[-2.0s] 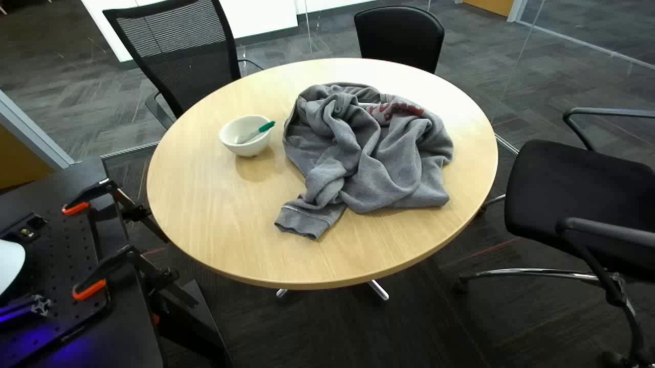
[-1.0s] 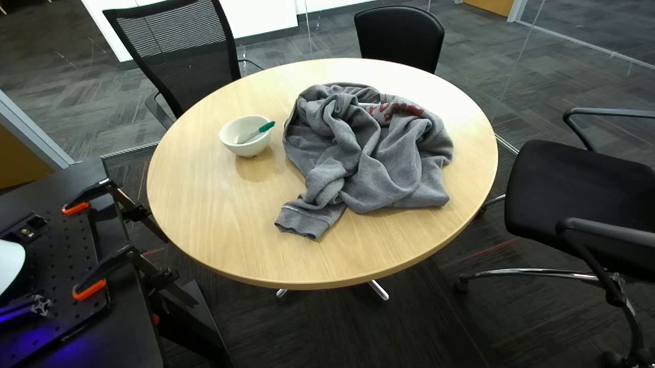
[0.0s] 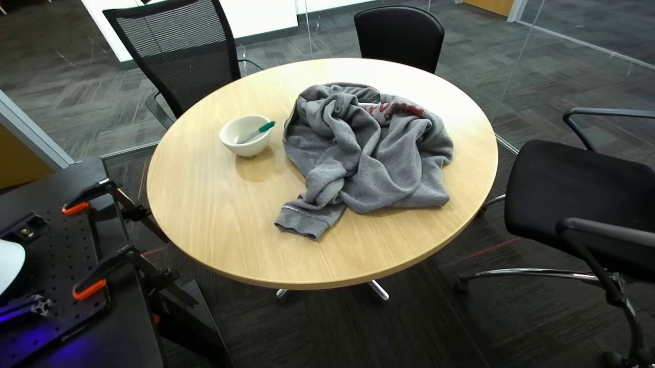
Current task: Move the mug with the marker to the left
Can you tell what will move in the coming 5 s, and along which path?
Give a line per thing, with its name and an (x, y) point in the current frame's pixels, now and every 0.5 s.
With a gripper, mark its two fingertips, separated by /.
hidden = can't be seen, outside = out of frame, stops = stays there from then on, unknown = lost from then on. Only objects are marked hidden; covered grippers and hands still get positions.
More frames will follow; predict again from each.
gripper: outside (180, 46)/(189, 30) (209, 84)/(217, 63) (226, 104)/(232, 83) (225, 105)/(232, 84) (230, 112)/(236, 91) (238, 124)/(244, 103) (244, 134)/(251, 114) (247, 140)/(255, 122) (252, 139)/(255, 133) (255, 129)/(256, 127)

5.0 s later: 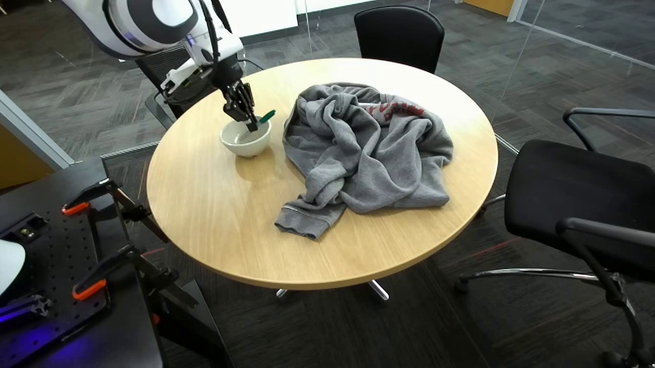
gray marker with green cap: (256, 125) (248, 106) (225, 92) (198, 84) (211, 111) (219, 147) (225, 166) (238, 180) (243, 187) stops
gripper: (255, 129)/(256, 127) (248, 111)/(249, 109) (219, 91)/(221, 90) (193, 90)/(196, 90) (209, 118)/(210, 116) (217, 153)/(217, 150) (223, 170)/(223, 167) (235, 184)/(235, 180) (242, 194)/(242, 185) (244, 180)/(243, 160) (231, 152)/(234, 133)

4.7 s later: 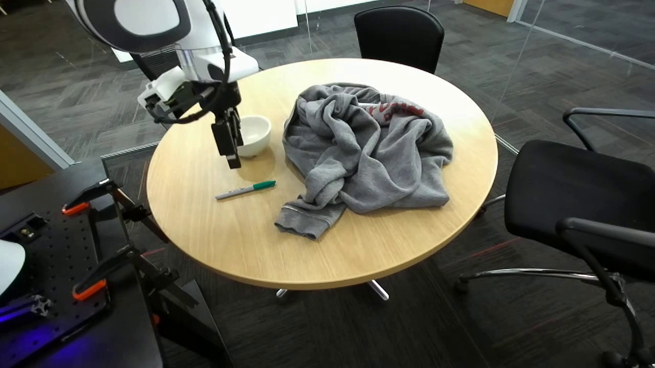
white bowl: (247, 135) (247, 135) (247, 135) (247, 135) (247, 135) (247, 135) (247, 135) (248, 134) (256, 129) (253, 124) (249, 119)
gripper: (238, 167)/(239, 147) (227, 138)/(227, 121) (213, 118)/(208, 104) (211, 109)/(205, 95) (229, 110)/(221, 97) (246, 115)/(238, 103) (256, 120)/(251, 108) (258, 125)/(257, 116) (258, 122)/(258, 120) (255, 118)/(254, 116) (247, 113)/(247, 112)

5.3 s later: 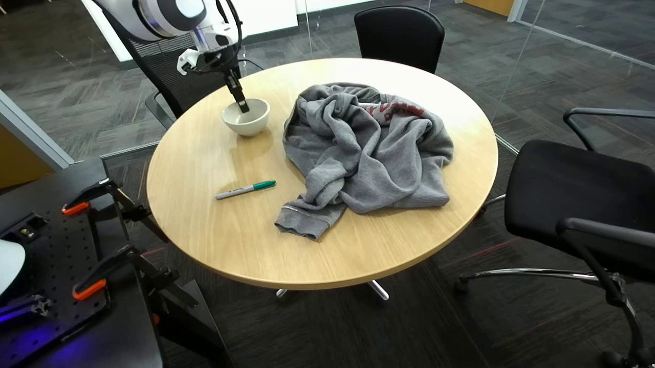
gripper: (246, 111)/(245, 110) (246, 105)/(245, 104) (245, 101)/(244, 100) (245, 99)/(243, 98) (247, 94)/(243, 91) (239, 76)/(233, 71) (219, 67)/(218, 62) (199, 75)/(205, 66) (202, 101)/(212, 86) (217, 121)/(224, 102) (223, 150)/(227, 129)

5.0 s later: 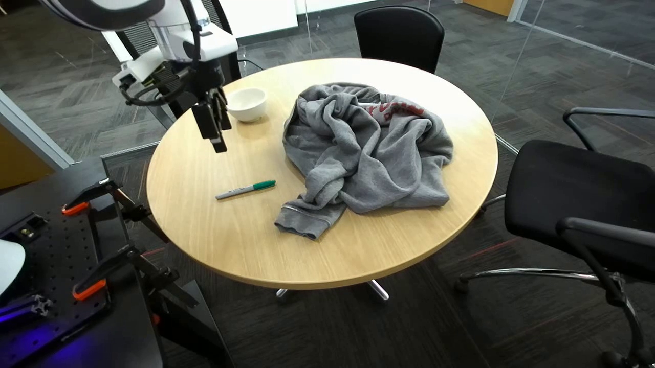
gray marker with green cap: (246, 190) (246, 190) (246, 190) (246, 190) (246, 189) (246, 182) (237, 152) (230, 114) (228, 90) (227, 76) (230, 74)
gripper: (223, 150)/(227, 129) (230, 172)/(232, 151) (242, 185)/(240, 162) (251, 193)/(248, 172) (254, 190)/(253, 182) (256, 186)/(255, 182) (244, 151)/(243, 148) (237, 112)/(236, 109) (234, 87)/(233, 84) (231, 72)/(231, 70) (234, 70)/(234, 68)

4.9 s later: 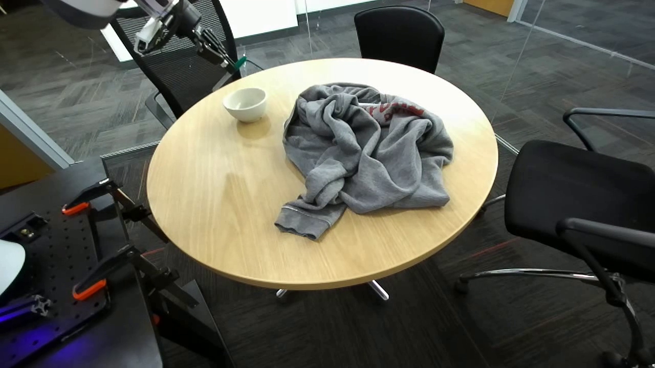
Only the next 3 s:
gray marker with green cap: (229, 74) (238, 76) (245, 80) (250, 85) (253, 90) (255, 95) (257, 98)
gripper: (233, 70)/(233, 68) (241, 72)/(241, 70) (250, 75)/(250, 74) (253, 81)/(253, 79) (252, 86)/(251, 79) (249, 78)/(248, 67) (244, 62)/(243, 50)

